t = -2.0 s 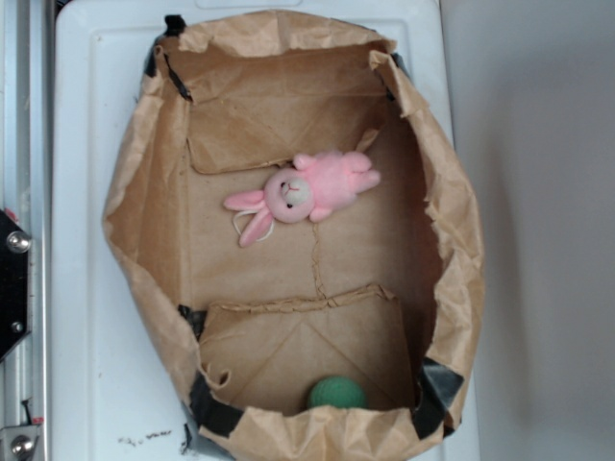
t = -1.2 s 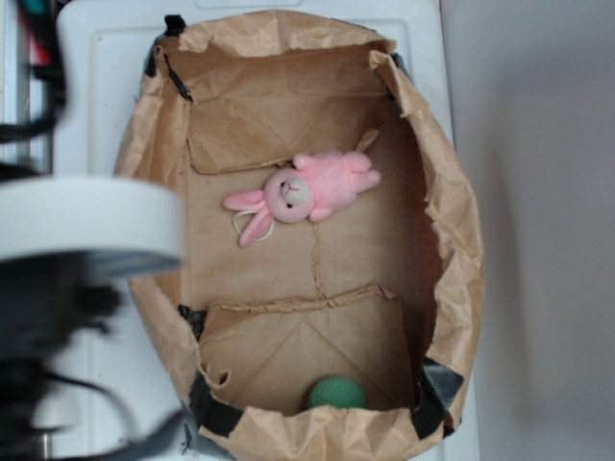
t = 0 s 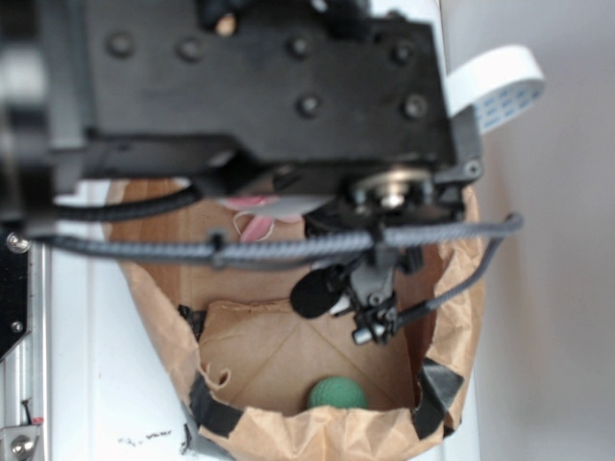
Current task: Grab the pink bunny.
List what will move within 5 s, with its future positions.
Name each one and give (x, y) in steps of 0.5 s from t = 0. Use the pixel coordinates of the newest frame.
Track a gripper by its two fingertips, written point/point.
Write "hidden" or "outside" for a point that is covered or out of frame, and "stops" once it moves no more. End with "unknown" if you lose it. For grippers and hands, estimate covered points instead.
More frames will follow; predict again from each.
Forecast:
black robot gripper: (352, 293)/(342, 144) (358, 266)/(340, 120) (343, 259)/(327, 124) (343, 261)/(325, 132) (359, 253)/(334, 130) (366, 250)/(340, 135) (338, 245)/(312, 139) (331, 240)/(304, 136) (336, 238)/(304, 133) (319, 250)/(298, 151) (286, 274)/(283, 182)

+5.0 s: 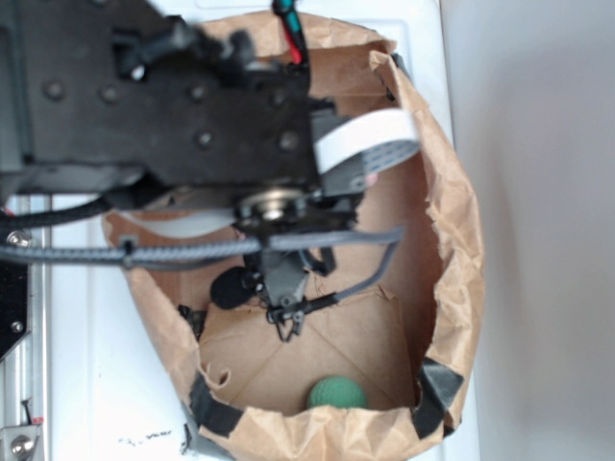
black robot gripper: (286, 274)/(283, 182) (326, 274)/(318, 166) (346, 279)/(334, 149) (340, 269)/(331, 138) (352, 252)/(339, 133) (347, 249)/(336, 134) (335, 246)/(327, 139) (335, 225)/(328, 159) (335, 229)/(327, 154) (334, 249)/(324, 136) (331, 251)/(321, 134)

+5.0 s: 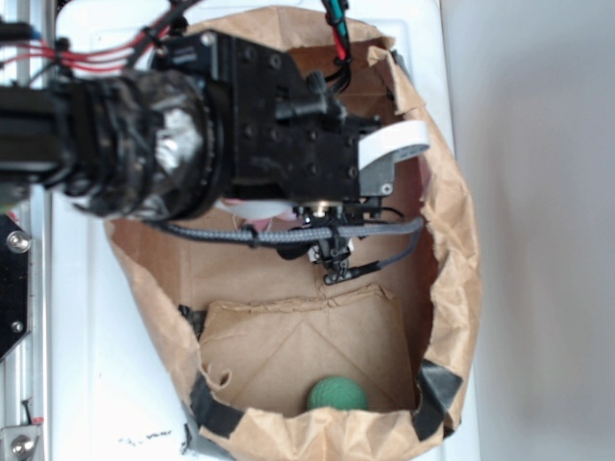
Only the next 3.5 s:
pink plush bunny: (307, 192) (307, 192) (305, 191) (297, 193) (318, 164) (291, 118) (159, 206) (144, 229)
black robot gripper: (331, 251)/(321, 134) (325, 239)/(318, 146) (322, 224)/(316, 157) (315, 225)/(310, 159) (338, 202)/(332, 130) (318, 166)/(313, 79) (187, 255)/(187, 163) (168, 279)/(171, 182)

